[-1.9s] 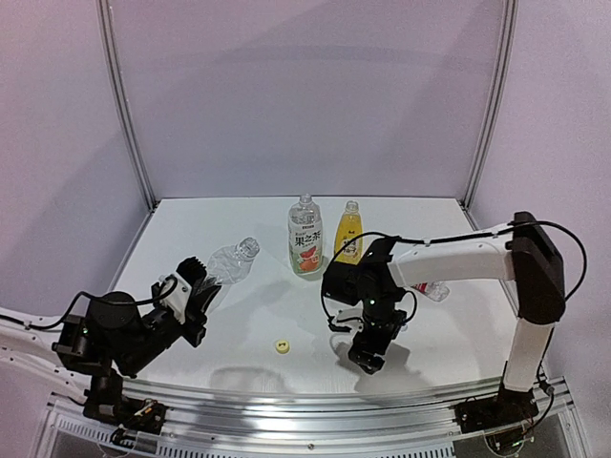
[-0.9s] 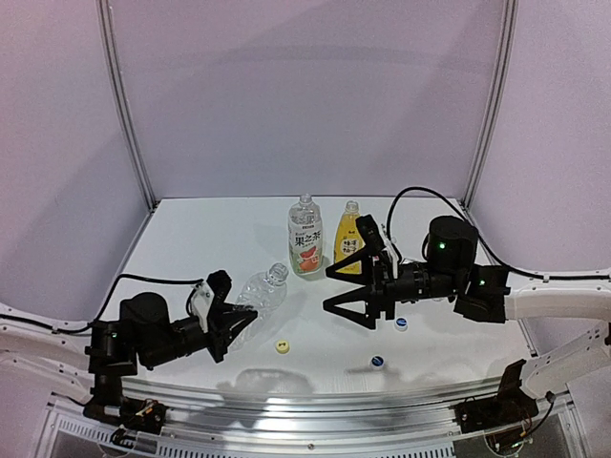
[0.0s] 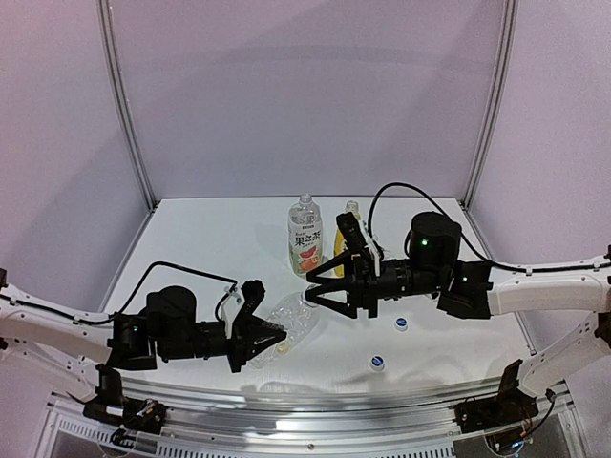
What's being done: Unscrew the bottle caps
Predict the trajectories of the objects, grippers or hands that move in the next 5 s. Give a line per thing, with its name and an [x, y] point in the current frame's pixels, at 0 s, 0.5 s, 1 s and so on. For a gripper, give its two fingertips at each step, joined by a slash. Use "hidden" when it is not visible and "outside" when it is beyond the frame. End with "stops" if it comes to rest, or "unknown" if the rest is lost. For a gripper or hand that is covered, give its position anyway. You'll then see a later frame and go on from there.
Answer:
clear unlabeled bottle: [284, 326] [282, 326] [285, 299] [306, 270] [320, 272] [320, 274] [319, 275] [318, 278] [315, 282] stops
left gripper: [286, 335]/[283, 327] [286, 334]/[282, 326] [283, 327]/[263, 301] [234, 290]/[203, 267] [234, 293]/[203, 270] [236, 295]/[204, 271] [236, 295]/[205, 271] stops
right gripper: [305, 295]/[306, 277] [298, 300]/[299, 286] [289, 271]/[289, 266] [290, 244]/[286, 238] [300, 245]/[295, 239] [301, 247]/[296, 241] [302, 249]/[297, 244] [302, 252]/[296, 246] [301, 255]/[295, 249] [305, 254]/[297, 247] [311, 246]/[301, 237]

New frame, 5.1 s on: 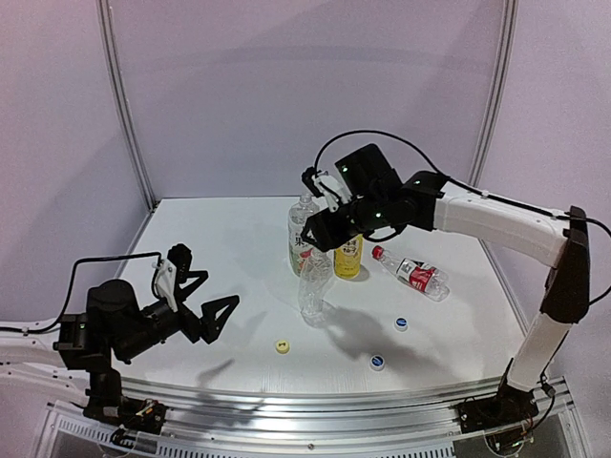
red-labeled water bottle: [414, 274] [414, 274] [414, 274] [414, 272] [413, 268] [426, 247] [412, 224] [331, 271] [312, 270] [291, 277] [270, 286]
red bottle cap: [378, 252] [378, 252] [378, 252] [378, 252] [383, 238] [403, 205] [409, 160] [326, 200] [316, 200] [296, 214] [276, 229]
left gripper: [240, 299]/[208, 274] [240, 299]/[208, 274] [236, 296]/[205, 272] [237, 297]/[206, 273] [237, 299]/[207, 273] [241, 302]/[210, 274] [258, 311]/[226, 276] [305, 325]/[274, 279] [331, 326]/[300, 286] [310, 326]/[284, 292] [288, 326]/[266, 298]
right gripper: [312, 245]/[302, 236] [390, 228]/[377, 210] [396, 266]/[381, 248] [399, 272]/[401, 257] [404, 275]/[417, 261] [417, 256]/[430, 245] [400, 237]/[408, 228] [323, 291]/[332, 278] [301, 293]/[313, 280] [309, 282]/[322, 260] [317, 272]/[333, 240]

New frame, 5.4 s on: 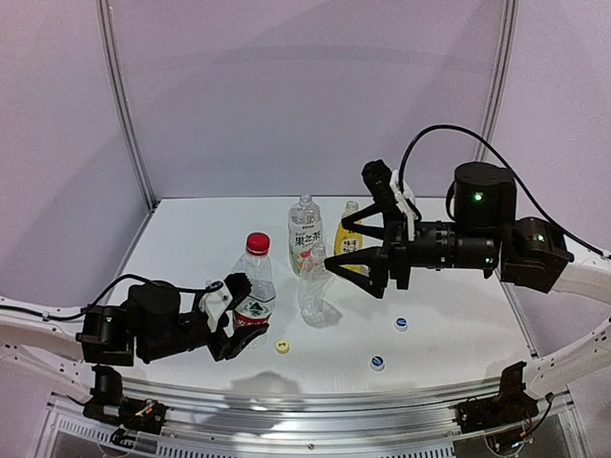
red-labeled water bottle: [252, 294] [272, 317] [277, 320] [277, 321] [277, 322] [276, 332] [270, 327] [256, 302] [218, 272] [206, 264] [210, 267]
red bottle cap: [258, 242] [323, 294] [327, 305] [328, 308] [329, 310] [333, 320] [335, 323] hidden hidden [396, 343] [395, 343]
left gripper: [268, 326]/[250, 303] [278, 330]/[256, 304] [278, 333]/[258, 305] [277, 334]/[259, 307] [275, 336]/[259, 309] [268, 346]/[262, 320] [262, 345]/[253, 317] [255, 329]/[236, 299] [230, 300]/[204, 284] [222, 290]/[194, 279] [224, 292]/[198, 281]
right gripper: [325, 263]/[342, 222] [308, 299]/[326, 274] [329, 295]/[327, 290] [328, 303]/[327, 297] [327, 311]/[327, 305] [332, 326]/[332, 311] [341, 321]/[337, 308] [356, 297]/[351, 291] [386, 302]/[380, 296] [398, 344]/[390, 338] [399, 343]/[385, 339]

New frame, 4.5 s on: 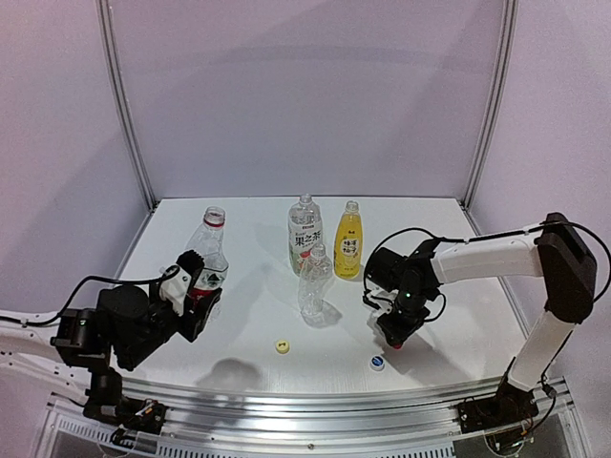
red-labeled water bottle: [205, 263] [210, 267] [233, 284] [260, 304] [274, 315] [276, 320] [277, 320] [312, 302] [372, 288] [384, 277] [378, 284]
left gripper: [221, 289]/[194, 279] [225, 292]/[198, 281] [242, 309]/[217, 294] [262, 330]/[241, 309] [272, 341]/[252, 318] [273, 344]/[253, 321] [274, 345]/[254, 323] [269, 329]/[234, 297] [252, 311]/[202, 279] stops
right gripper: [398, 346]/[390, 341] [399, 342]/[384, 339] [369, 330]/[363, 320] [330, 315]/[338, 295] [309, 307]/[317, 289] [299, 303]/[300, 294] [297, 299]/[296, 293] [340, 275]/[339, 268] [385, 265]/[382, 258] [388, 251]/[382, 246] [383, 253]/[376, 249]

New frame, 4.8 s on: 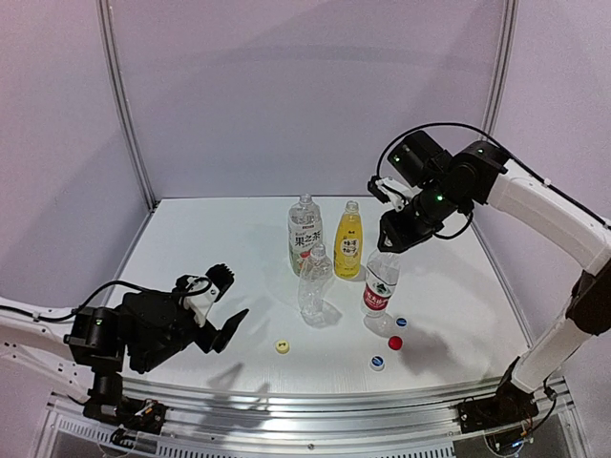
red-labeled water bottle: [380, 281] [375, 289] [371, 299] [354, 346] [339, 385] [326, 382] [294, 354] [265, 328] stops
yellow bottle cap: [282, 346] [282, 346] [282, 346] [282, 346] [282, 346] [278, 339] [264, 317] [252, 296] [252, 296] [252, 296] hidden
left gripper: [248, 309]/[198, 278] [249, 310]/[199, 278] [251, 311]/[201, 280] [252, 313]/[201, 281] [252, 313]/[201, 281] [247, 308]/[199, 280] [232, 293]/[190, 279] [217, 283]/[182, 281] [207, 296]/[180, 290] [205, 299]/[174, 295] [202, 296]/[171, 293]
right gripper: [385, 251]/[378, 246] [379, 257]/[371, 253] [377, 262]/[360, 260] [381, 265]/[360, 261] [375, 292]/[367, 276] [355, 348]/[365, 310] [335, 388]/[337, 344] [315, 416]/[309, 365] [305, 360]/[292, 323] [275, 336]/[254, 322] [271, 341]/[265, 324]

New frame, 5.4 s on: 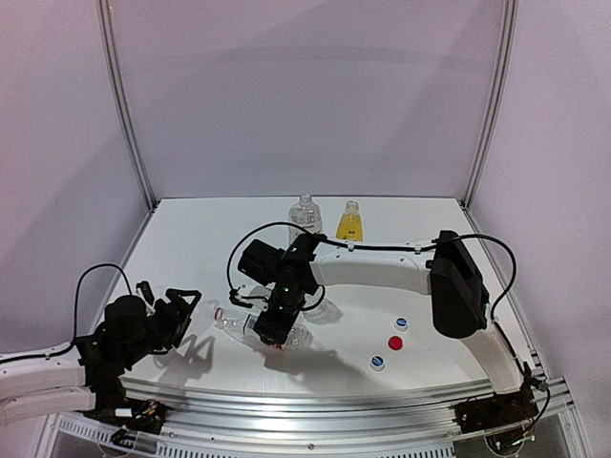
red-labeled water bottle: [263, 330] [264, 332] [252, 326] [239, 315] [226, 302] [212, 297] [207, 303] [205, 307] [207, 309] [211, 309] [213, 313]
left gripper: [200, 293]/[169, 291] [202, 294]/[171, 291] [209, 296]/[178, 292] [198, 280]/[175, 276] [183, 261]/[170, 258] [178, 247]/[171, 245] [194, 251]/[184, 250] [201, 256]/[190, 256] [202, 259]/[191, 259] [204, 262]/[192, 262] [207, 263]/[185, 263]
right gripper: [267, 344]/[273, 326] [267, 345]/[274, 328] [257, 340]/[264, 323] [260, 344]/[270, 321] [264, 350]/[278, 319] [297, 328]/[315, 290] [368, 305]/[367, 274] [397, 297]/[386, 272] [393, 300]/[381, 276] [391, 303]/[378, 280] [390, 304]/[376, 281]

